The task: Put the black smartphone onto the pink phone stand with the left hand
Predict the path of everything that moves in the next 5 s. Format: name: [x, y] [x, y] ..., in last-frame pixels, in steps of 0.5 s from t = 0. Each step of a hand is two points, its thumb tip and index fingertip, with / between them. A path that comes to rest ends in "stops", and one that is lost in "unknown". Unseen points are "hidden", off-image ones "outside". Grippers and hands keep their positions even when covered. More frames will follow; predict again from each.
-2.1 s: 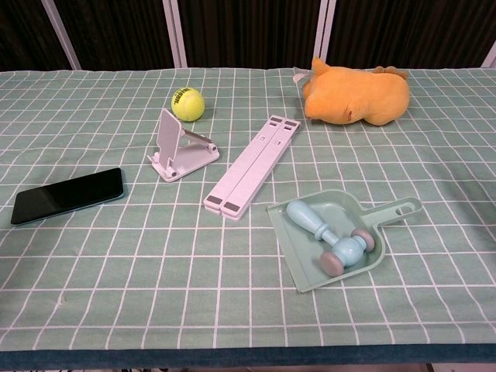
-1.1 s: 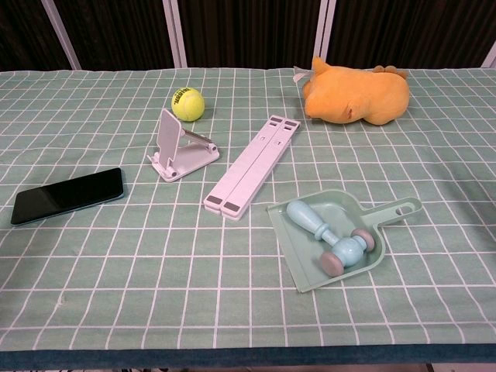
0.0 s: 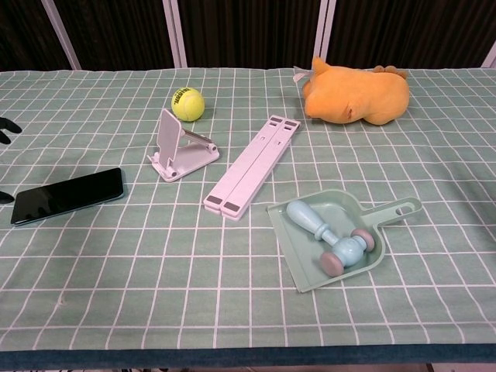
black smartphone: [68, 196] [68, 196] [68, 196] [68, 196] [68, 196] [68, 196] [68, 196] [68, 196] [68, 196] [67, 195] [72, 177]
left robot hand: [13, 199]/[21, 131] [42, 203]/[47, 142] [58, 210]/[63, 152] [63, 212]/[70, 162] [69, 209]/[77, 167] [71, 208]/[79, 169] [72, 209]/[80, 171] [72, 210]/[81, 170] [73, 211]/[81, 170] [73, 208]/[79, 176] [76, 191]/[82, 158]

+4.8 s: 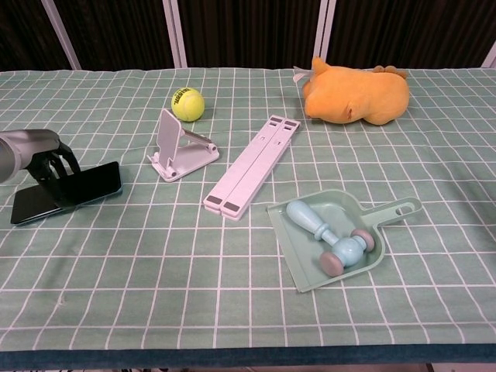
black smartphone: [67, 193] [78, 160] [107, 111] [144, 90] [161, 98] [164, 95] [159, 104] [160, 109] [164, 115] [165, 119] [169, 120]
left robot hand: [71, 206]/[79, 174] [82, 173]/[86, 140] [109, 124]/[109, 91] [148, 104]/[143, 71] [166, 113]/[155, 80] [169, 111]/[157, 78] [164, 120]/[152, 88] [165, 125]/[153, 94] [168, 131]/[157, 100] [168, 135]/[157, 103] [169, 138]/[147, 99]

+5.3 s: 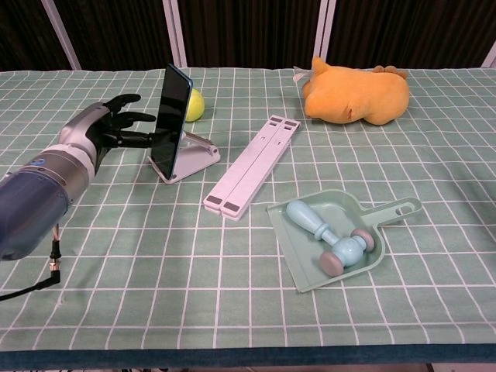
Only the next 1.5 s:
left robot hand: [170, 139]/[140, 97] [170, 137]/[142, 88] [79, 121]/[51, 79] outside

